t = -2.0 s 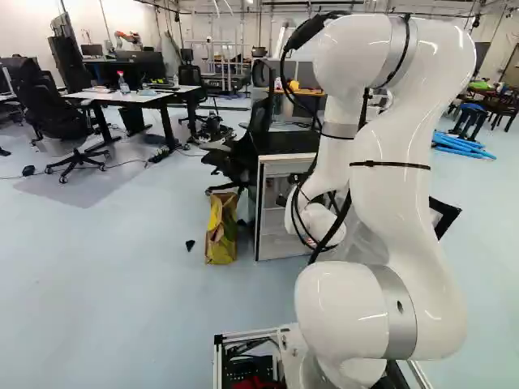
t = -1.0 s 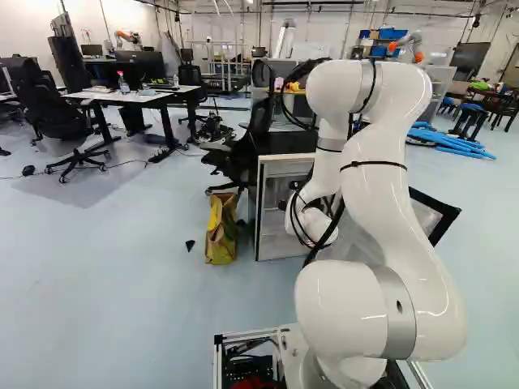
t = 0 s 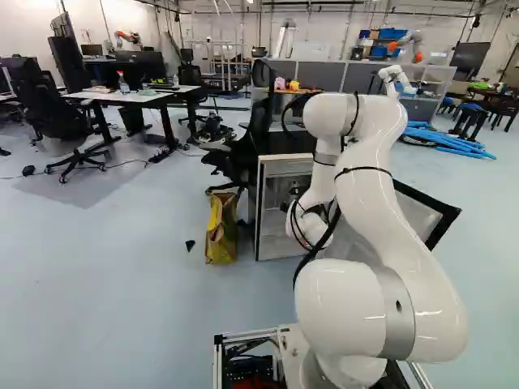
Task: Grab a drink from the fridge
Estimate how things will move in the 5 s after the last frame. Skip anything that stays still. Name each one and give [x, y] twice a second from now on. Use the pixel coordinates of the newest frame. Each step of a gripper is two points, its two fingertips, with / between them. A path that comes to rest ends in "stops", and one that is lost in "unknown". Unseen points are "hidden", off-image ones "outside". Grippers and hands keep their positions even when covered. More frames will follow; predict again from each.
robot's right gripper: [284, 203]/[310, 204] [285, 203]/[310, 204] [286, 203]/[310, 205] [287, 204]/[310, 206] [287, 204]/[310, 206] [289, 203]/[307, 205] [291, 203]/[306, 204] [292, 203]/[307, 204] [295, 202]/[311, 203] stops

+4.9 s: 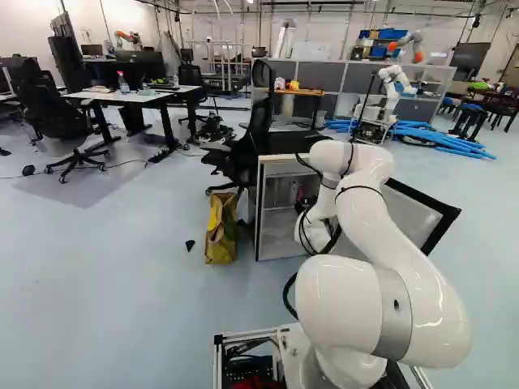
robot's right gripper: [298, 200]/[312, 201] [298, 198]/[312, 199] [297, 197]/[311, 198] [297, 196]/[311, 197] [296, 196]/[310, 196] [294, 196]/[308, 195] [293, 194]/[307, 193] [292, 193]/[305, 192] [295, 192]/[302, 191] stops

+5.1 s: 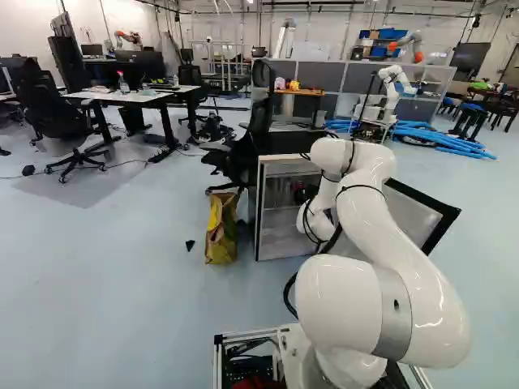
red soda can: [299, 190] [299, 190] [298, 190] [299, 190] [301, 190] [302, 190] [305, 183] [307, 176] [307, 171] [306, 163] [304, 156]
robot's right gripper: [294, 189]/[302, 189] [293, 189]/[301, 189] [292, 189]/[301, 189] [291, 189]/[300, 189] [292, 190]/[301, 190] [294, 189]/[304, 189] [296, 183]/[306, 183] [297, 175]/[308, 175] [297, 170]/[308, 169] [296, 162]/[307, 162] [295, 155]/[305, 154]

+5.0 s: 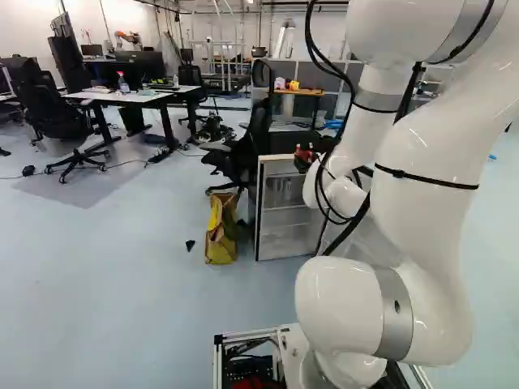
red soda can: [304, 156] [302, 149] [300, 144] [298, 141] stops
robot's right gripper: [295, 155]/[305, 154] [294, 148]/[304, 147] [292, 142]/[302, 141] [290, 140]/[300, 138] [287, 139]/[297, 138] [287, 139]/[296, 138] [288, 140]/[298, 139] [288, 140]/[297, 139] [282, 142]/[306, 140] [282, 144]/[308, 141] [287, 148]/[314, 146]

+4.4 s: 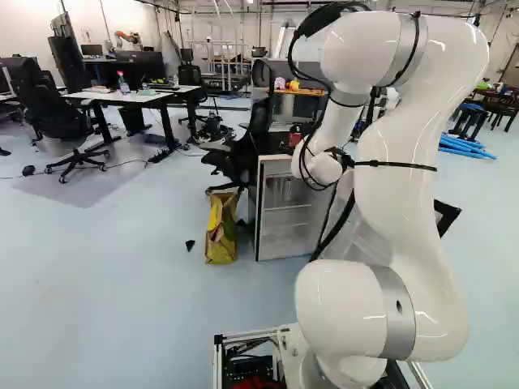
robot's right gripper: [281, 143]/[308, 141] [285, 147]/[312, 145] [295, 148]/[324, 147] [309, 152]/[340, 152] [326, 158]/[358, 160] [343, 158]/[377, 163] [357, 156]/[392, 163] [370, 154]/[407, 164] [381, 156]/[417, 169] [386, 157]/[421, 172] [389, 157]/[422, 174]

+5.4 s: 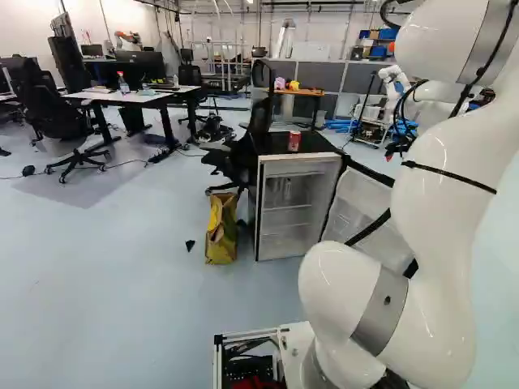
mini fridge door: [381, 229] [381, 229] [381, 229] [381, 229] [381, 229] [381, 229] [380, 229] [376, 231] [369, 233] [360, 234] [351, 236]
robot's right gripper: [388, 161]/[420, 179] [387, 166]/[418, 184] [388, 168]/[418, 187] [385, 174]/[415, 193] [383, 179]/[412, 198] [383, 181]/[413, 200] [383, 184]/[413, 204] [382, 187]/[413, 208] [381, 190]/[412, 212] [376, 193]/[409, 217] [370, 197]/[403, 221]

